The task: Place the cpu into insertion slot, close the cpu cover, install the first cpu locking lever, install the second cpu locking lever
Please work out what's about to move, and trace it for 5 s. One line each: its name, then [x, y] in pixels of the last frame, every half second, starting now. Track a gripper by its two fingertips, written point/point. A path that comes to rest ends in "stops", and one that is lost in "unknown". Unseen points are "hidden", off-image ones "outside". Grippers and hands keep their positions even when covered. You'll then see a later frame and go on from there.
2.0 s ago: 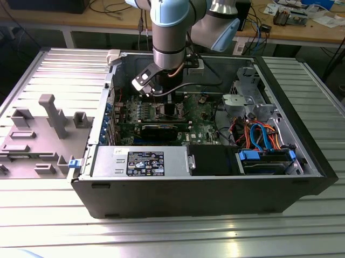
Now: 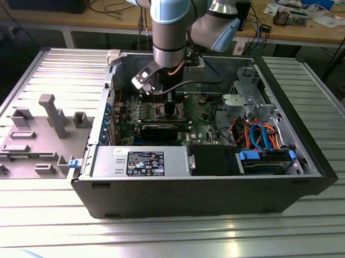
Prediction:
gripper: [169, 117]/[168, 105] [169, 115]/[168, 103] [169, 112]/[168, 103] [169, 109]/[168, 105] [168, 107]/[168, 107] stops

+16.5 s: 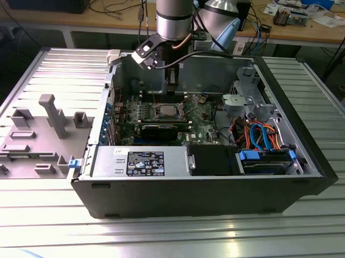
gripper: [170, 96]/[170, 95] [170, 96]/[170, 95] [171, 96]/[171, 95] [173, 96]/[173, 95] [175, 95]/[175, 95] [177, 95]/[177, 95] [180, 95]/[180, 95] [181, 95]/[181, 95] [181, 95]/[181, 95] [182, 95]/[182, 95] [185, 95]/[185, 95]

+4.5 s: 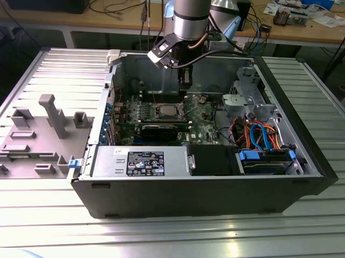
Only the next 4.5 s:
gripper: [182, 95]/[182, 95] [185, 95]/[185, 95] [189, 95]/[189, 95] [191, 95]/[191, 95] [191, 95]/[191, 95] [191, 95]/[191, 95] [192, 95]/[192, 95] [194, 95]/[194, 95] [196, 96]/[196, 96] [199, 96]/[199, 96]

